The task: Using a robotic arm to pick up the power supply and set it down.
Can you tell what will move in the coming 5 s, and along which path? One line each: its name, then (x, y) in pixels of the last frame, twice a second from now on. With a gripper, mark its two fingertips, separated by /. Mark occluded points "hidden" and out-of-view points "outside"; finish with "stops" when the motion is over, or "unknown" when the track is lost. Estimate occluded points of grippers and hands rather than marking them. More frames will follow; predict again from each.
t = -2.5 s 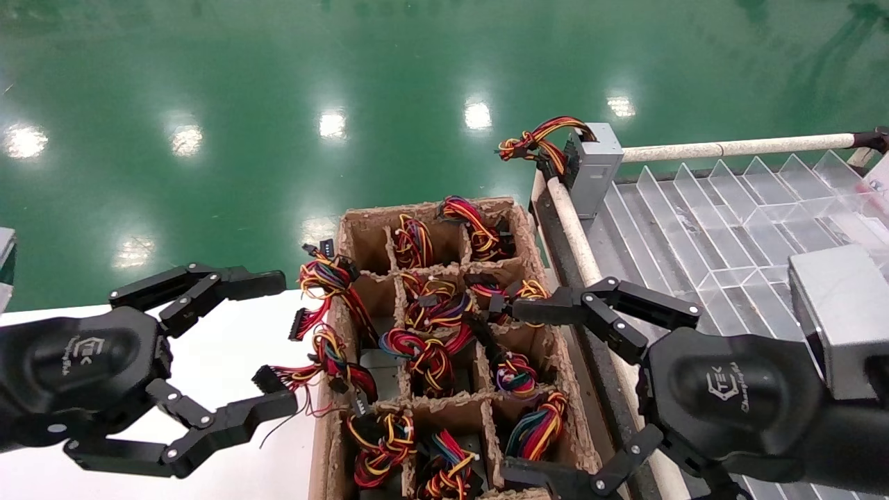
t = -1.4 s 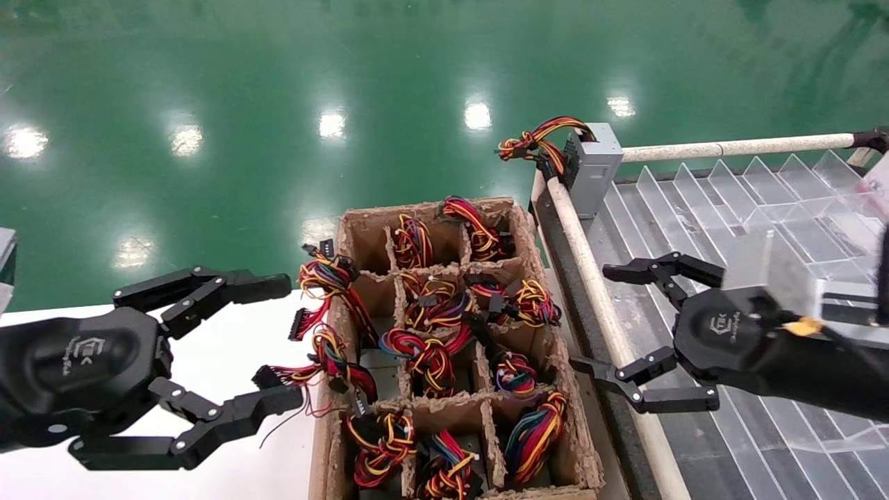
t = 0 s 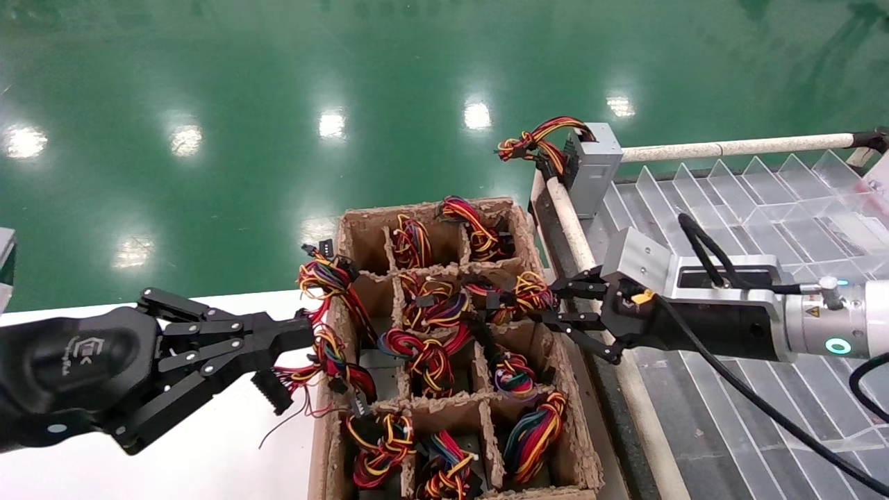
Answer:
grey power supply with coloured cables: (508, 326) (506, 325) (506, 315) (514, 268) (543, 195) (631, 184) (658, 191) (628, 195) (608, 196) (602, 199) (603, 200)
robot's right gripper: (544, 316)/(551, 296) (539, 299)/(541, 291) (540, 264)/(543, 257) (561, 165)/(564, 156) (627, 45)/(630, 35) (723, 20)/(727, 10) (742, 65)/(746, 57) (693, 74)/(696, 67) (657, 82)/(659, 75) (636, 98)/(638, 92) (630, 106)/(632, 99)

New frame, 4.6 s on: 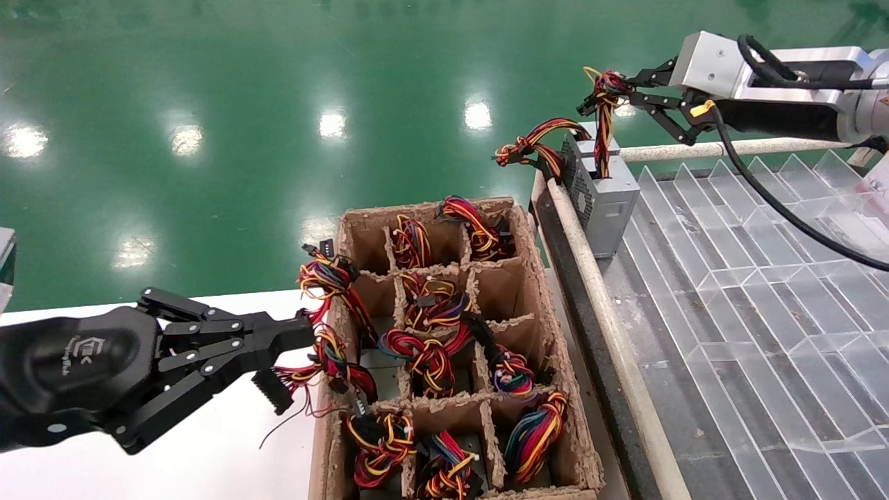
robot's left gripper: (312, 328)/(312, 323) (312, 328)/(312, 323) (312, 328)/(312, 323) (312, 328)/(312, 323) (312, 328)/(312, 323) (312, 328)/(312, 323) (312, 336)/(310, 316) (308, 362)/(301, 295) (296, 387)/(288, 280) (292, 394)/(283, 276) (292, 394)/(283, 276)
robot's right gripper: (634, 100)/(636, 94) (628, 106)/(630, 100) (624, 110)/(632, 89) (612, 121)/(633, 71) (623, 136)/(658, 71) (623, 155)/(659, 88) (604, 200)/(636, 129) (567, 298)/(587, 213) (531, 457)/(536, 332) (529, 470)/(533, 340) (531, 457)/(536, 332)

